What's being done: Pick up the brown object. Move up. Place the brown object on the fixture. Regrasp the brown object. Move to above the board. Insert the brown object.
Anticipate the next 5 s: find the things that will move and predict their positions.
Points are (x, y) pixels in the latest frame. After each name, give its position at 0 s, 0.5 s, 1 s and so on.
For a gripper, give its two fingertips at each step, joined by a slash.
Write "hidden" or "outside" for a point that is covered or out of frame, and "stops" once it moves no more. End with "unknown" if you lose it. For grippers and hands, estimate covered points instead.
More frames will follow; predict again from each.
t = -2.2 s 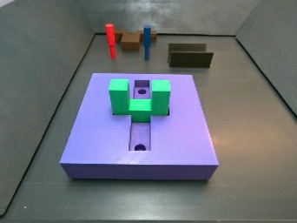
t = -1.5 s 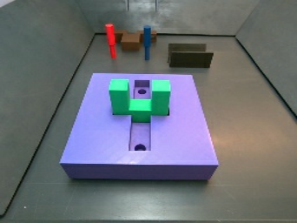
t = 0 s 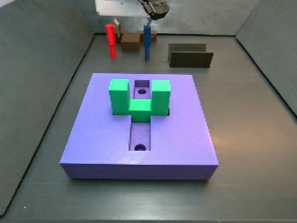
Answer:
brown T-shaped block: (132, 39) (132, 39) (132, 39) (132, 39) (132, 39) (130, 39) (129, 39) (128, 38) (125, 37) (123, 29) (126, 19)
gripper: (144, 37)/(120, 36) (142, 40)/(118, 39) (141, 42)/(117, 41) (141, 45)/(117, 45) (140, 46)/(116, 45) (139, 46)/(116, 46) (132, 47)/(121, 46) (131, 45)/(121, 44) (128, 44)/(117, 44) (128, 42)/(117, 41) (127, 28)/(116, 27)

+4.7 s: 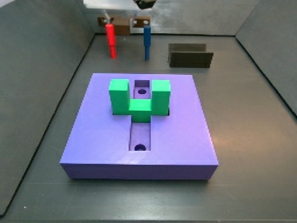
brown T-shaped block: (123, 24) (128, 15) (140, 10) (151, 7) (160, 9) (169, 11) (178, 13) (185, 15) (188, 23) (191, 31) (193, 39)
gripper: (126, 32)/(115, 32) (131, 22)/(120, 22) (143, 13)/(131, 12) (154, 8)/(142, 8) (165, 5)/(152, 5) (175, 2)/(162, 3) (186, 4)/(172, 5) (193, 6)/(179, 8) (198, 17)/(184, 18) (204, 24)/(190, 25) (202, 33)/(188, 34)

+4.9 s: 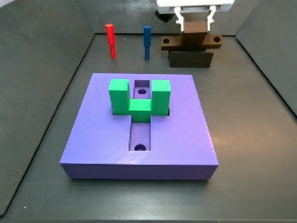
brown T-shaped block: (193, 38) (195, 44) (195, 46) stops
gripper: (202, 32)/(188, 32) (205, 41)/(191, 41) (205, 45)/(192, 45) (215, 36)/(185, 37) (222, 26)/(189, 26) (233, 23)/(198, 22) (236, 20)/(202, 18) (234, 16)/(202, 15) (233, 18)/(200, 17) (222, 27)/(190, 28) (216, 38)/(186, 39)

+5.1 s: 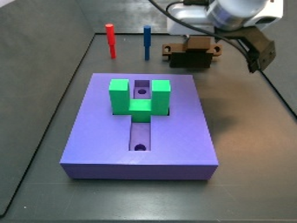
brown T-shaped block: (194, 48) (194, 48) (194, 48) (194, 48) (194, 48) (194, 47) (192, 44) (191, 40) (195, 24) hidden hidden
gripper: (215, 40)/(185, 40) (212, 42)/(182, 42) (213, 41)/(183, 40) (211, 44)/(182, 43) (210, 46)/(181, 45) (201, 46)/(189, 46) (201, 42)/(188, 42) (199, 39)/(186, 39) (202, 32)/(189, 31) outside outside

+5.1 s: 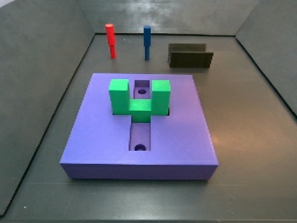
brown T-shaped block: hidden hidden hidden (146, 1) (146, 4) (150, 15) (153, 33) (151, 51) (147, 64) (140, 76) (137, 87)
gripper: outside outside outside outside outside outside (163, 5)/outside (155, 26)/(147, 16) (148, 45)/(149, 34) (136, 59)/(138, 48) (137, 71)/(139, 60)

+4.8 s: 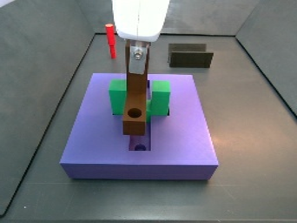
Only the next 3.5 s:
brown T-shaped block: (136, 84) (138, 91) (139, 97) (138, 97) (136, 105) (138, 106) (139, 105) (138, 110)
gripper: (137, 65)/(139, 53) (137, 78)/(139, 66) (140, 78)/(141, 66) (138, 78)/(139, 66) (135, 84)/(137, 71) (140, 87)/(142, 74) (138, 85)/(140, 72) (133, 92)/(135, 78)

